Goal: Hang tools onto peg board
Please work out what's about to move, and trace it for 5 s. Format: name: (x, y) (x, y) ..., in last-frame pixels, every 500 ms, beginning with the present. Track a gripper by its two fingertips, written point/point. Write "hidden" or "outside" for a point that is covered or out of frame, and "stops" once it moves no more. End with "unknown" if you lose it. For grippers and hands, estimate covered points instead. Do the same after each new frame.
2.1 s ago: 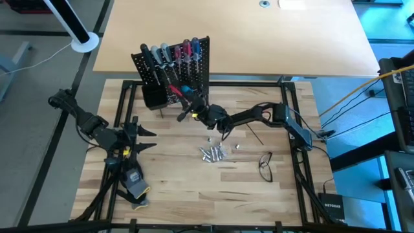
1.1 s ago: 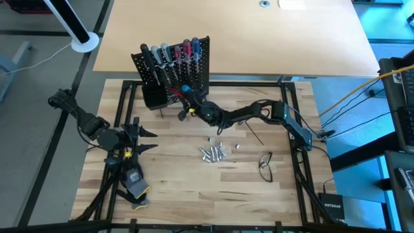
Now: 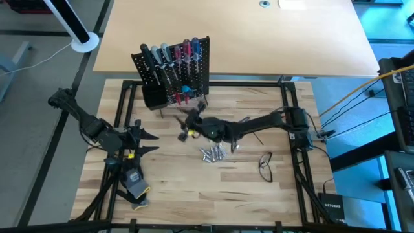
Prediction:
robot's left gripper: (159, 139)/(159, 146) (163, 149)/(164, 156) (170, 158)/(169, 165) (171, 159)/(170, 166) (171, 157)/(171, 164) stops
robot's right gripper: (174, 115)/(178, 109) (187, 146)/(189, 140) (191, 160)/(193, 153) (212, 153)/(215, 147) (232, 159)/(234, 154) (243, 133)/(247, 129) (247, 125)/(251, 122) (245, 126)/(249, 123) (246, 127)/(250, 124) (246, 127)/(250, 124) (244, 124)/(248, 121)

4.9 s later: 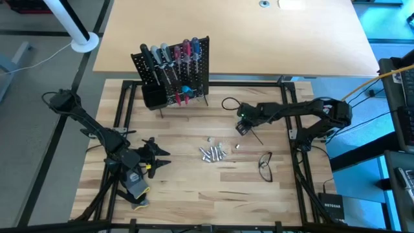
blue T-handle hex key: (250, 129) (251, 129) (251, 128) (251, 128) (232, 129) stops
robot's right gripper: (244, 124)/(248, 121) (246, 125)/(250, 122) (247, 125)/(248, 125) (245, 123)/(245, 123) (231, 119)/(231, 119) (226, 127)/(228, 124) (223, 130)/(225, 126) (226, 129)/(228, 125) (228, 130)/(230, 126) (228, 129)/(228, 129) (225, 130)/(225, 130)

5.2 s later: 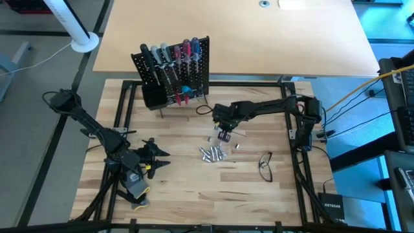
blue T-handle hex key: (228, 131) (219, 142) (218, 142) (218, 142) (217, 142) (214, 137) (204, 132) (199, 131) stops
robot's left gripper: (170, 156)/(170, 162) (171, 156)/(171, 162) (172, 152)/(173, 159) (174, 145)/(175, 153) (174, 144)/(175, 152) (174, 144)/(175, 152) (178, 144)/(179, 151) (187, 140)/(189, 147) (181, 130)/(184, 137) (186, 126)/(190, 132) (186, 126)/(188, 130)
robot's right gripper: (223, 130)/(223, 130) (216, 136)/(216, 136) (213, 142)/(214, 138) (210, 143)/(210, 138) (211, 144)/(211, 140) (210, 134)/(211, 133) (192, 133)/(192, 132) (188, 129)/(188, 128) stops

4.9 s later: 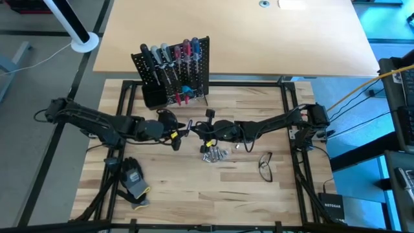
blue T-handle hex key: (201, 129) (194, 125) (188, 120) (179, 112) (174, 99) (181, 94) (182, 94) stops
robot's left gripper: (186, 125)/(189, 130) (188, 128)/(189, 129) (188, 127)/(188, 127) (175, 111)/(175, 111) (168, 98)/(168, 98) (174, 90)/(174, 90) (173, 91)/(173, 91) (171, 91)/(171, 91) (173, 93)/(173, 93) (176, 95)/(176, 95) (177, 93)/(177, 93)
robot's right gripper: (190, 128)/(190, 127) (189, 128)/(189, 127) (189, 128)/(190, 125) (209, 128)/(209, 123) (214, 135)/(214, 131) stops

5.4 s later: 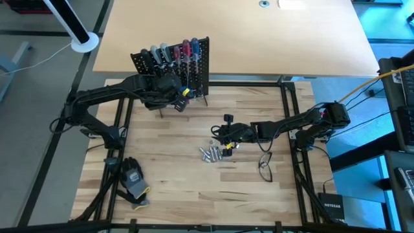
robot's left gripper: (176, 96)/(176, 96) (175, 97)/(175, 97) (173, 95)/(173, 95) (177, 93)/(177, 93) (178, 93)/(178, 93) (176, 91)/(181, 94) (176, 91)/(181, 96) (188, 99)/(191, 106) (182, 136)/(182, 144) (181, 146)/(181, 153) (181, 145)/(181, 152)
robot's right gripper: (212, 136)/(212, 132) (212, 137)/(212, 132) (209, 138)/(210, 134) (208, 137)/(208, 133) (208, 137)/(209, 133) (208, 137)/(209, 133) (208, 137)/(209, 133) (208, 137)/(209, 133) (208, 141)/(208, 137) (208, 148)/(208, 138) (226, 149)/(225, 140)

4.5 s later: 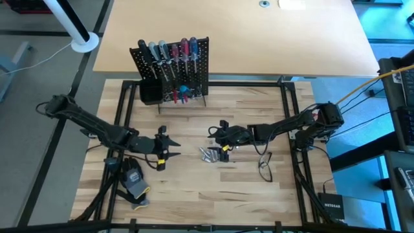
small metal socket: (237, 146) hidden hidden hidden hidden hidden hidden (182, 108) (160, 96) stops
robot's right gripper: (208, 148)/(208, 138) (226, 149)/(225, 140) (238, 151)/(237, 141) (238, 151)/(235, 142) (237, 149)/(236, 144) (236, 147)/(236, 145) (215, 141)/(215, 138) (181, 109)/(182, 106) (157, 93)/(158, 90) (155, 90)/(159, 83) (184, 108)/(186, 97)

